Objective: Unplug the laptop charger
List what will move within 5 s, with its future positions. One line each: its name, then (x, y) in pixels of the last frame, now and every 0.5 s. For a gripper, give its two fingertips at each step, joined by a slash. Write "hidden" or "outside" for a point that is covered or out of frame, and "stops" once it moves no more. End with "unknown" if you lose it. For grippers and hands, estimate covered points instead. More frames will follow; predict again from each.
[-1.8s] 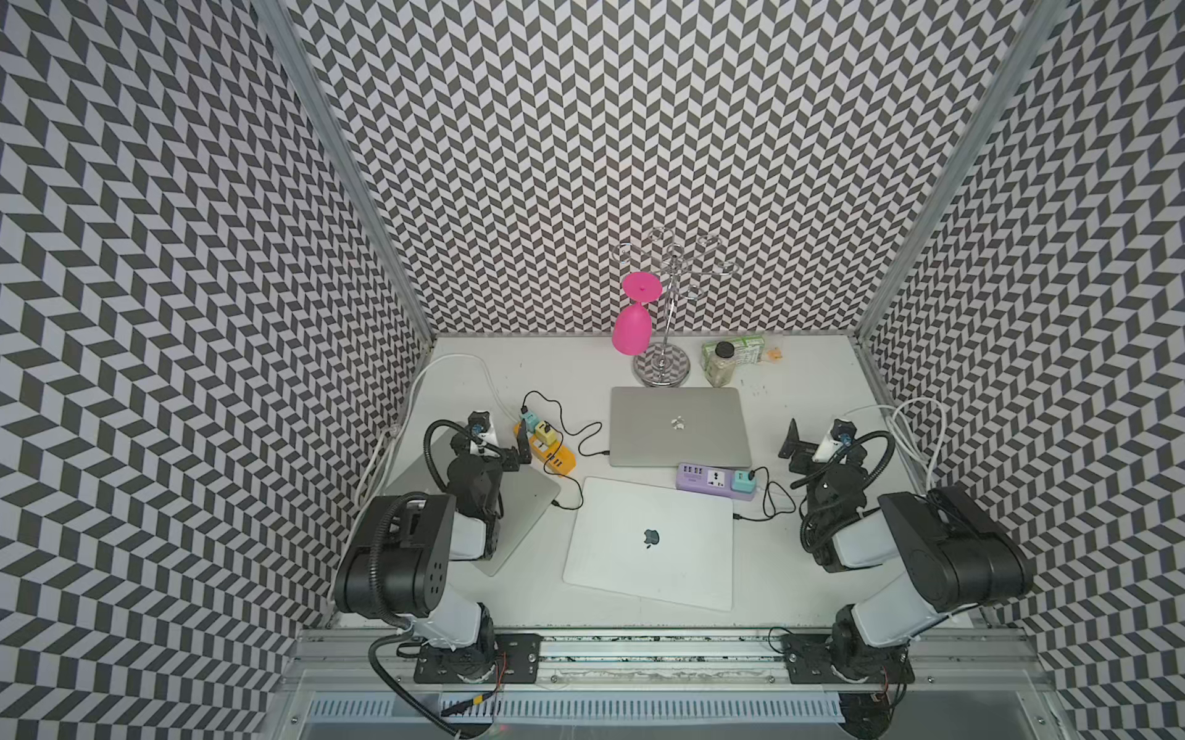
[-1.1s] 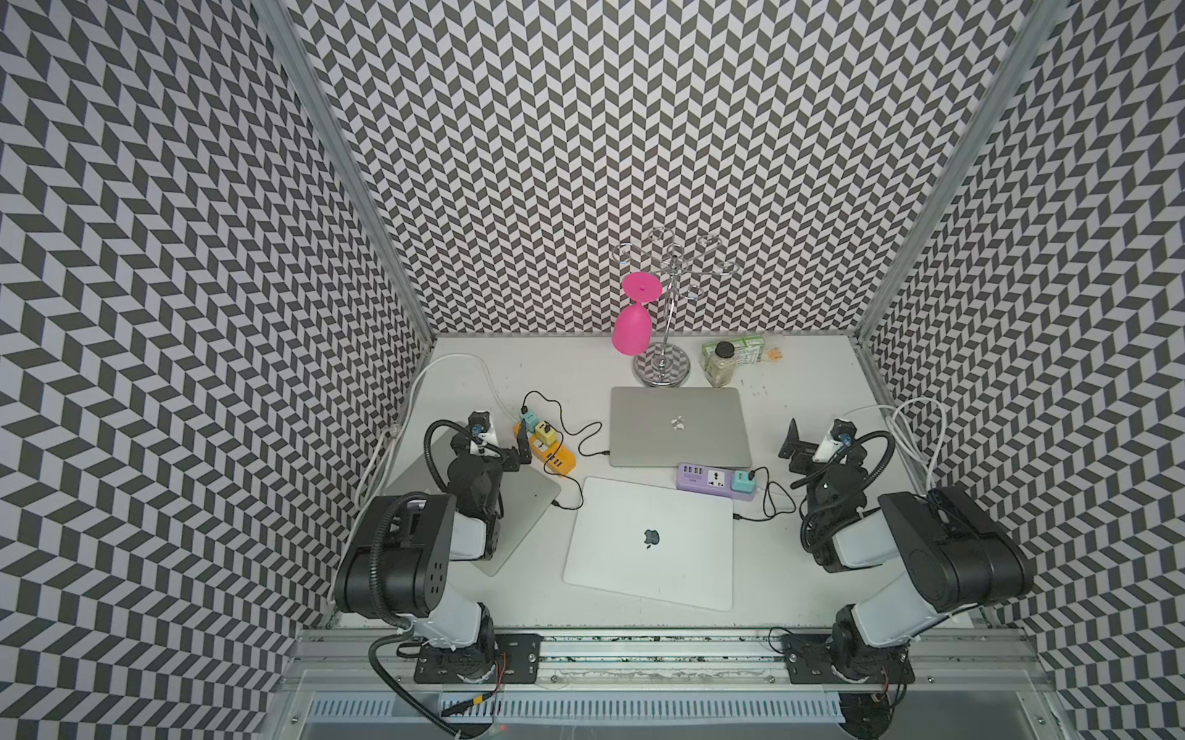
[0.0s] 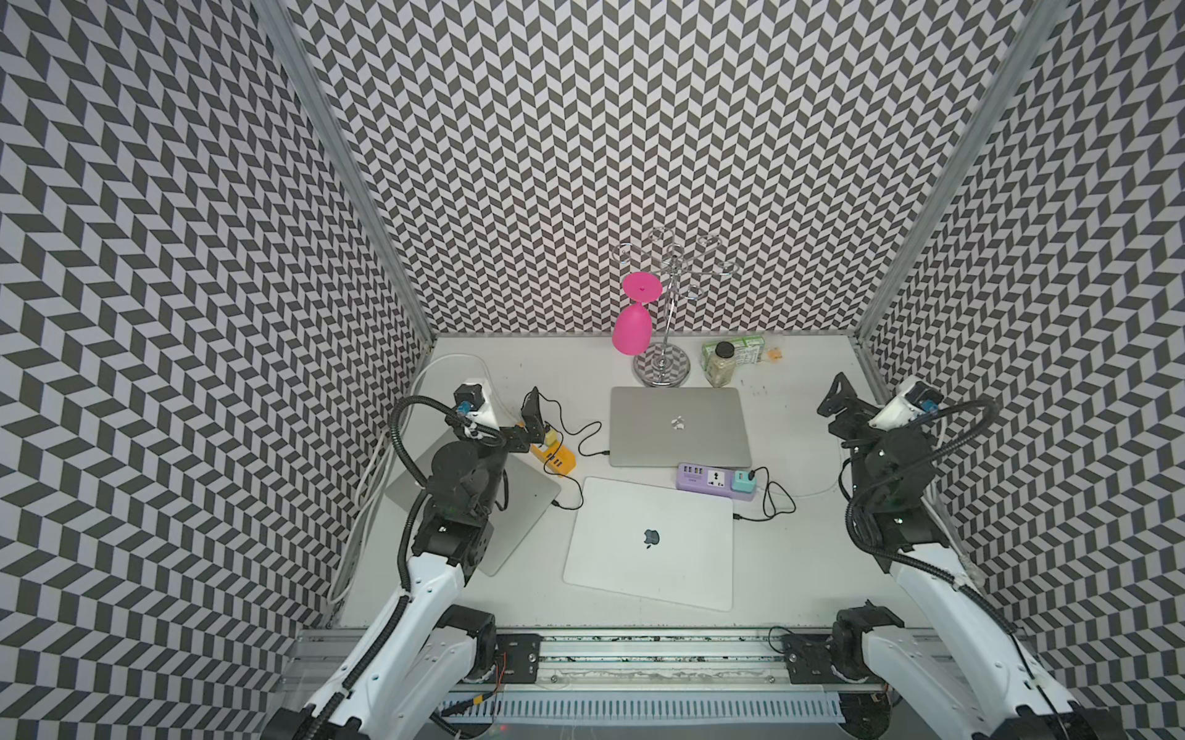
left gripper: (461, 390)/(535, 387) (564, 426)/(617, 439) (599, 451)/(643, 474) (627, 471)/(660, 494) (654, 486)/(673, 502) (683, 498)/(696, 505) (696, 505)/(705, 509) (702, 511)/(708, 514) stops
right gripper: (841, 372)/(915, 379) (790, 444)/(841, 485) (785, 471)/(813, 524) (779, 489)/(796, 547) (748, 508)/(760, 563) (747, 512)/(757, 558) (749, 510)/(756, 547) (749, 509)/(754, 539) (746, 502)/(747, 528) stops

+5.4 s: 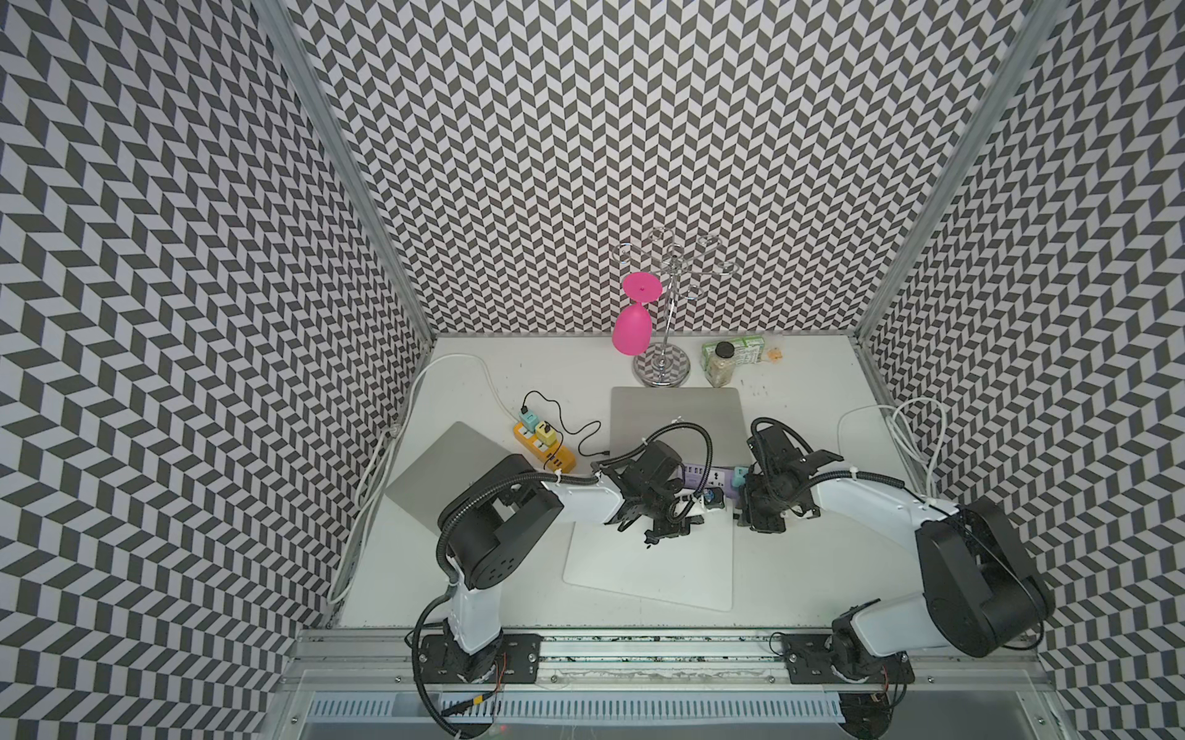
right gripper: (737, 511)/(737, 524) (737, 514)/(737, 524) (737, 514)/(737, 524) (737, 514)/(737, 524) (737, 514)/(737, 524) (737, 514)/(737, 523) (738, 512)/(738, 522) (743, 509)/(743, 518) (746, 503)/(746, 515) (744, 496)/(746, 512) (743, 477)/(739, 504)

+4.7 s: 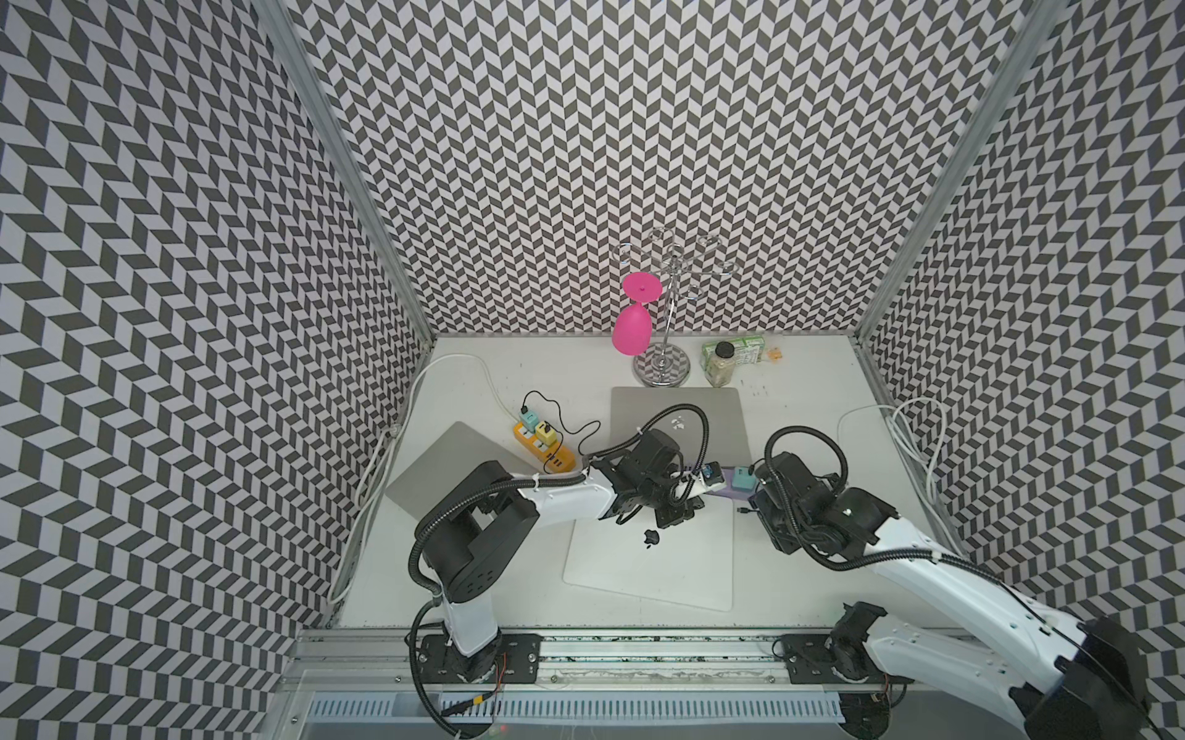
left gripper: (700, 501)/(705, 507) (697, 490)/(701, 496) (693, 480)/(697, 485) stops
right gripper: (750, 481)/(750, 505) (740, 475)/(733, 503) (731, 469)/(719, 498) (732, 466)/(720, 495) (735, 467)/(724, 494) (737, 469)/(727, 494) stops

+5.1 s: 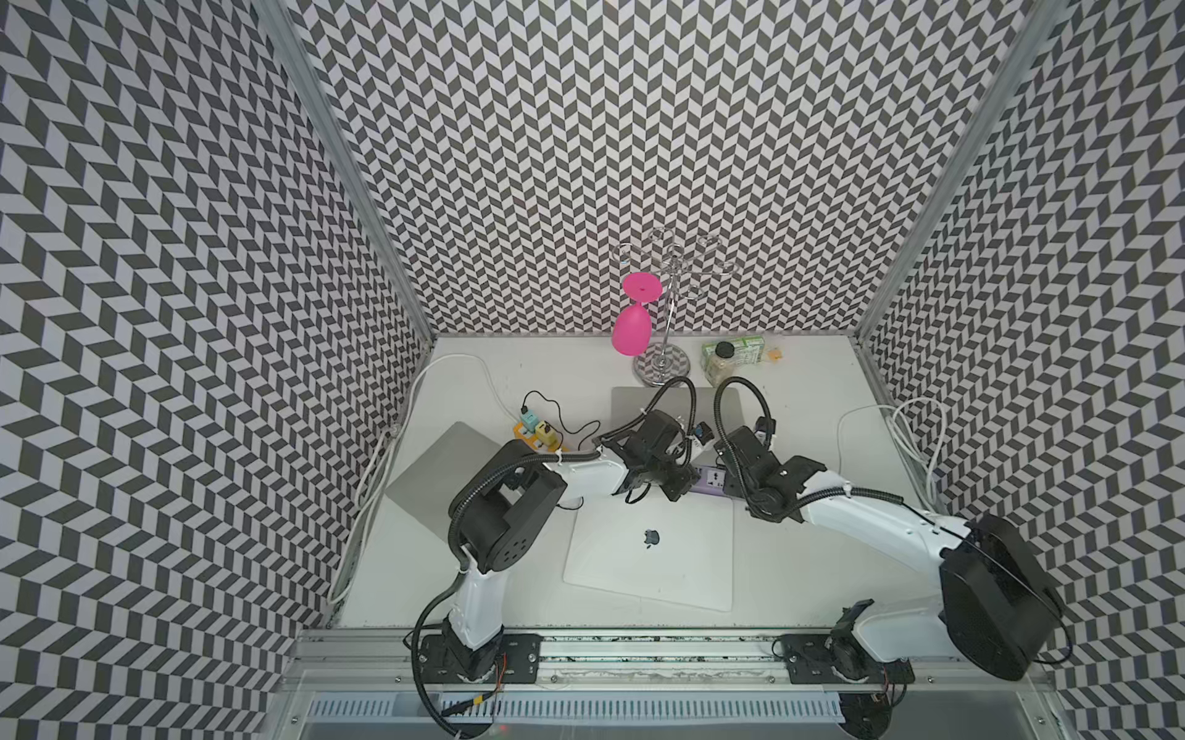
black charging cable: hidden (778, 488) (788, 480) (792, 474) (791, 470) (793, 468) (794, 467) (790, 449) (792, 437) stops
left gripper: (696, 474)/(700, 479) (696, 474)/(700, 479) (697, 468)/(701, 473) (694, 458)/(697, 463) (683, 455)/(687, 461) (683, 457)/(687, 463) (681, 458)/(685, 463) (675, 441)/(679, 447) (654, 424)/(657, 429) (621, 430)/(623, 438) (610, 438)/(611, 448)
right gripper: (741, 472)/(735, 492) (748, 466)/(743, 487) (777, 455)/(767, 471) (783, 457)/(764, 462) (781, 466)/(757, 466) (782, 464)/(757, 464) (782, 465)/(758, 465) (762, 444)/(745, 447) (743, 427)/(729, 431) (766, 442)/(752, 444) (774, 453)/(759, 455)

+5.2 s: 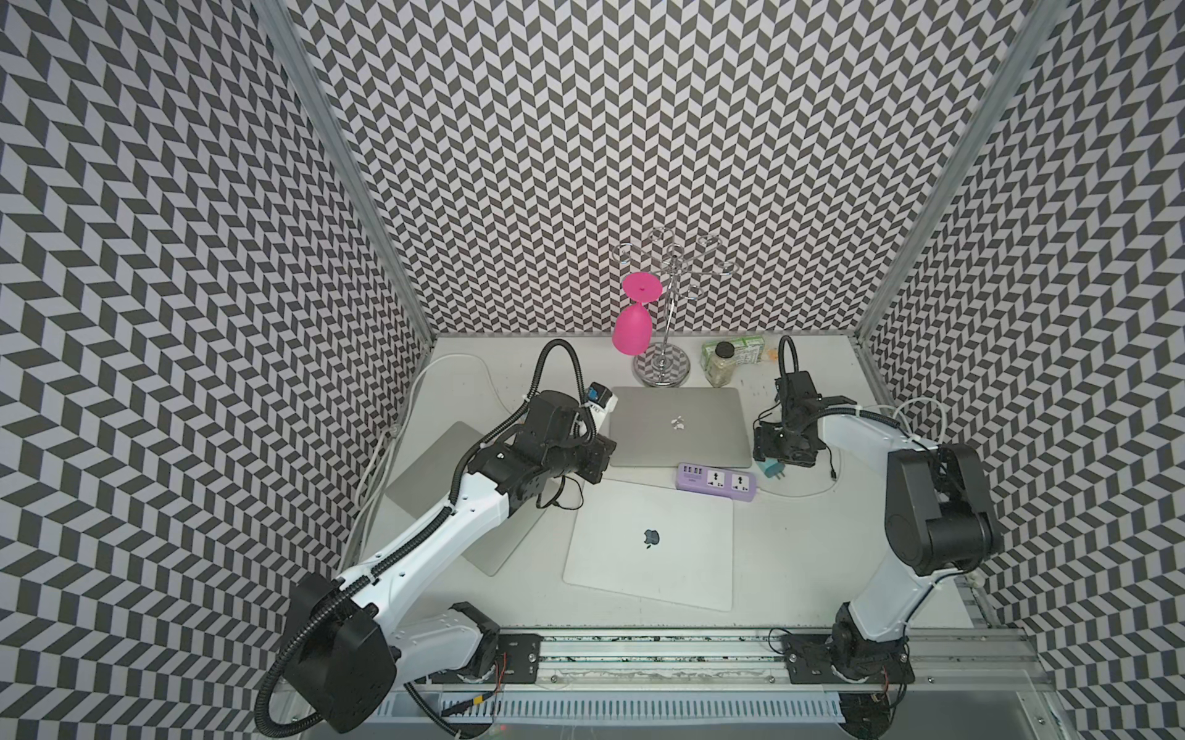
teal charger adapter: (770, 464) (772, 466) (773, 467) (775, 467) (776, 466) (775, 469) (779, 473) (787, 474) stops
left gripper: (611, 442)/(613, 451) (609, 442)/(611, 451) (611, 442)/(613, 451) (614, 442)/(615, 451) (615, 442)/(617, 451) (617, 440)/(619, 450) (619, 438)/(621, 447) (620, 438)/(622, 446) (620, 438)/(621, 445) (602, 438)/(604, 446) (554, 450)/(555, 458)
right gripper: (772, 457)/(757, 459) (771, 460)/(757, 461) (771, 461)/(756, 463) (772, 460)/(757, 462) (772, 457)/(757, 459) (772, 460)/(757, 461) (776, 462)/(761, 463) (784, 461)/(768, 462) (791, 454)/(775, 454) (771, 438)/(756, 441) (700, 465)/(681, 461)

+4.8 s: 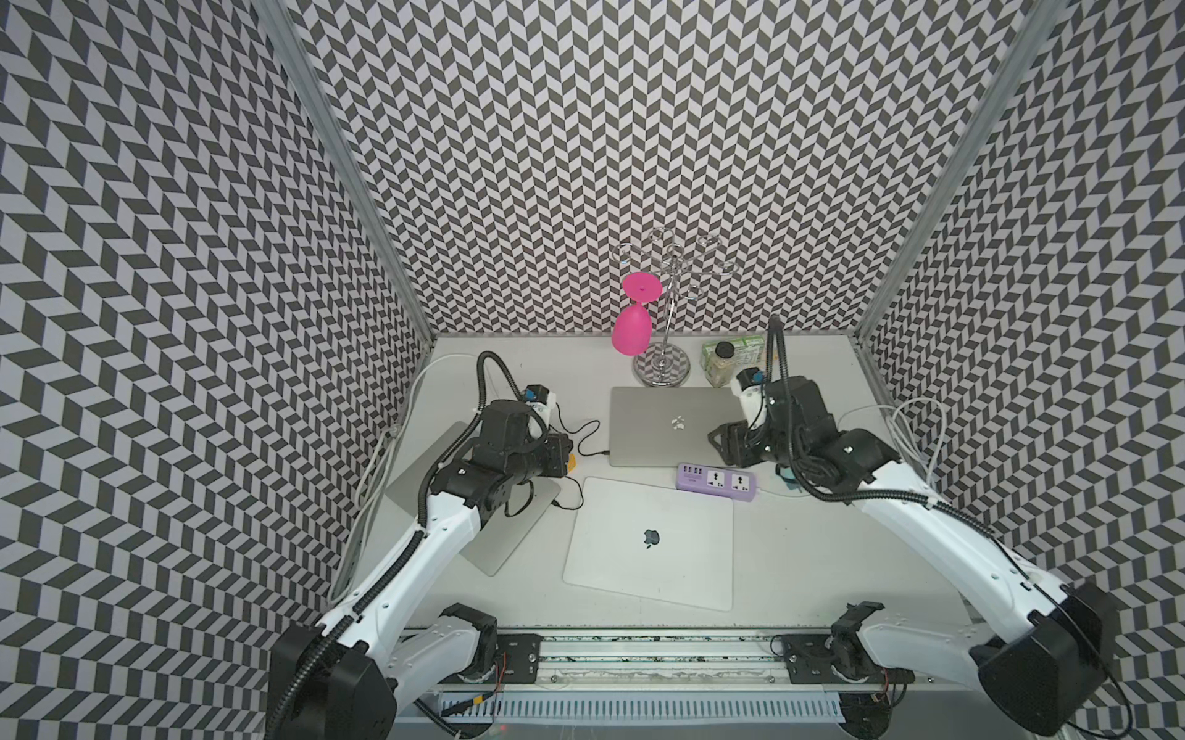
left gripper: (570, 440)/(572, 450) (520, 468)/(522, 475) (523, 475)/(525, 483) (524, 479)/(526, 487) (527, 482)/(529, 489) stops
right gripper: (724, 431)/(709, 438) (652, 533)/(626, 507) (602, 528)/(579, 506) (570, 524)/(550, 507) (562, 517)/(549, 505) (558, 513)/(549, 503) (556, 512)/(550, 502) stops

